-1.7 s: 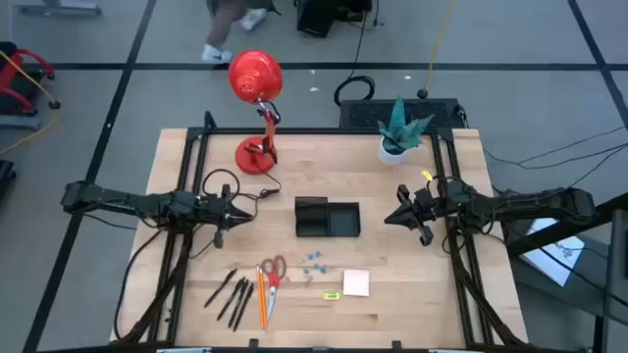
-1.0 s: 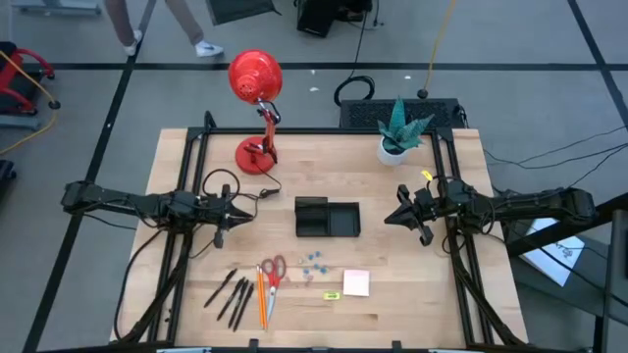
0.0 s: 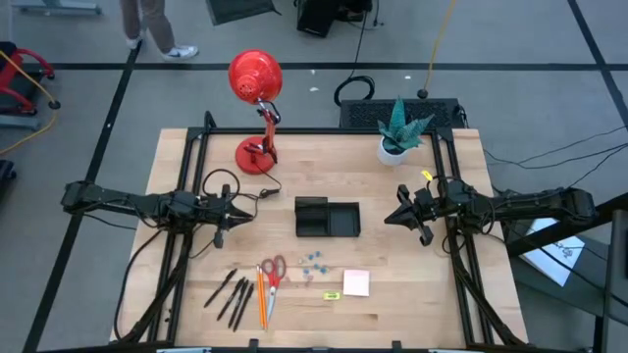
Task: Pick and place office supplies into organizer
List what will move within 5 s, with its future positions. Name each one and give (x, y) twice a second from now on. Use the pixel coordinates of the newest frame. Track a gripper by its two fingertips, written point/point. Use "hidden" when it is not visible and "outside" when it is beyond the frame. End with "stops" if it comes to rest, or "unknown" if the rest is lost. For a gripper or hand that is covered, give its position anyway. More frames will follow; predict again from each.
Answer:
robot's left gripper: (253, 217)/(253, 220) (253, 217)/(253, 220) (253, 217)/(253, 220) (253, 216)/(253, 219) (252, 213)/(252, 216) (251, 201)/(251, 204) (242, 181)/(243, 185) (242, 180)/(243, 183) (245, 183)/(246, 186) stops
robot's right gripper: (385, 224)/(385, 223) (385, 224)/(385, 223) (385, 224)/(385, 223) (385, 223)/(385, 223) (386, 222)/(385, 222) (380, 222)/(380, 221) (354, 264)/(352, 254) (335, 286)/(333, 271) (332, 303)/(331, 286) (335, 303)/(333, 287) (336, 300)/(334, 290)

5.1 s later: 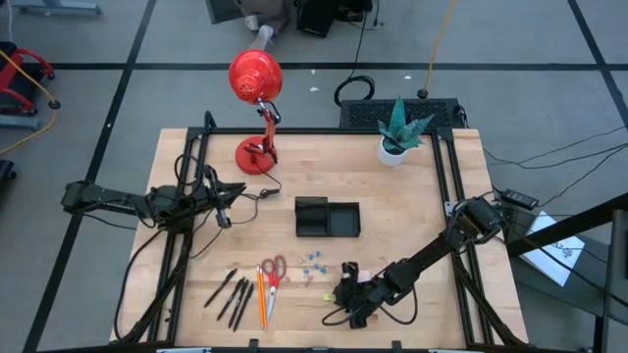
yellow-green eraser: (332, 297) (329, 298) (324, 295) (313, 261) (309, 235) (310, 226) (311, 224) (312, 224) (312, 227) stops
robot's right gripper: (336, 300)/(335, 293) (331, 299)/(330, 296) (326, 295)/(325, 292) (314, 258)/(314, 255) (313, 234)/(314, 231) (313, 227)/(313, 224) (314, 224)/(314, 222) (315, 226)/(315, 223) (316, 229)/(316, 226) (313, 232)/(314, 223) (312, 220)/(313, 215)

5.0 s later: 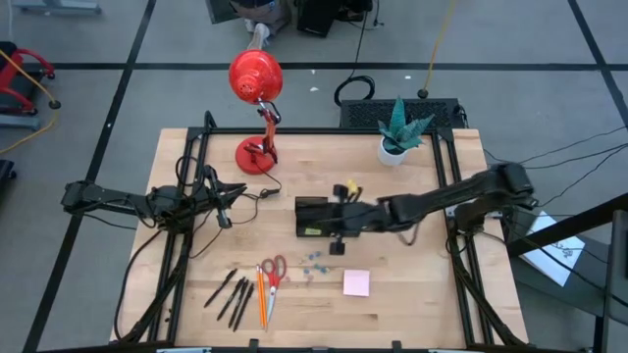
black pen: (221, 287) (221, 287) (221, 287) (221, 287) (221, 287) (221, 287) hidden hidden hidden hidden (246, 260)
robot's left gripper: (246, 184)/(247, 187) (247, 185)/(248, 188) (251, 199)/(251, 202) (248, 229)/(248, 232) (233, 259)/(234, 262) (222, 278)/(223, 281) (225, 272)/(230, 287) (221, 269)/(226, 285) (224, 272)/(226, 279) (231, 270)/(231, 273) (251, 261)/(251, 263)
robot's right gripper: (312, 220)/(313, 215) (339, 250)/(339, 250) (359, 245)/(359, 245) (363, 240)/(363, 240) stops

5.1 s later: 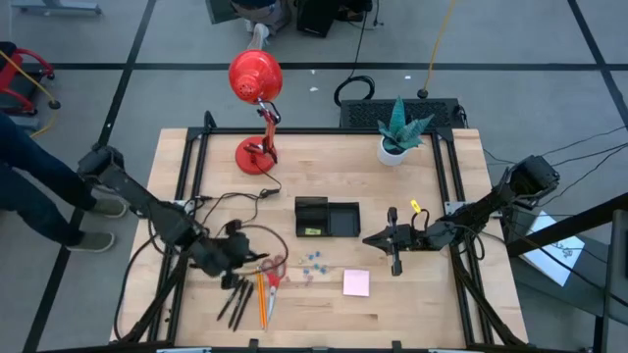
black pen: (246, 260) (274, 232) (302, 204) (309, 201) (311, 201) (311, 201) (311, 204) stops
robot's left gripper: (259, 256)/(259, 258) (292, 218)/(292, 222) (318, 197)/(319, 200) (323, 203)/(323, 206) (322, 202)/(323, 205) (322, 205)/(322, 208) (321, 205)/(322, 210) (298, 197)/(298, 204) (251, 241)/(251, 241) (231, 281)/(231, 282) (231, 289)/(232, 293)

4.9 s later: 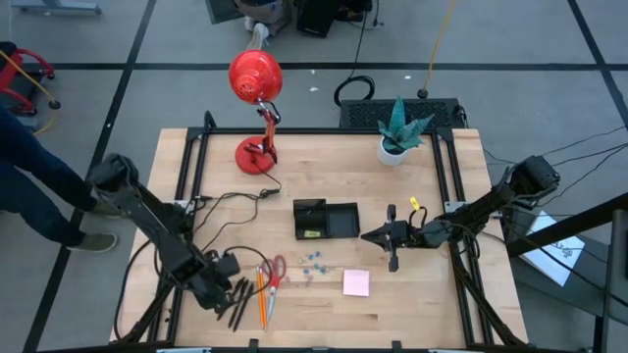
black pen: (231, 298) (230, 298) (229, 297) (228, 296) (225, 293) (226, 289) (247, 266) (286, 223) (305, 204) stops
robot's left gripper: (232, 287)/(232, 289) (229, 287)/(234, 296) (228, 282)/(232, 291) (226, 279)/(229, 290) (225, 283)/(225, 288) (230, 282)/(230, 283) (256, 264)/(256, 266) (304, 219)/(304, 221) (319, 199)/(319, 201) (320, 206)/(320, 207) (316, 204)/(316, 205)

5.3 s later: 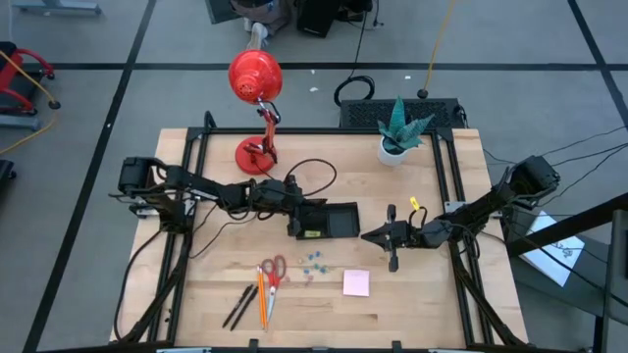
black pen: (237, 306) (237, 306) (237, 306) (237, 306) (237, 306) (237, 306) (237, 306) hidden hidden (235, 296) (233, 293)
robot's left gripper: (315, 209)/(315, 211) (315, 210)/(316, 216) (294, 208)/(293, 215) (245, 256)/(244, 263) (242, 285)/(244, 291) (243, 297)/(246, 302) (244, 296)/(247, 301) (242, 292)/(244, 297) (242, 290)/(244, 296) (242, 287)/(243, 288) (231, 290)/(234, 302)

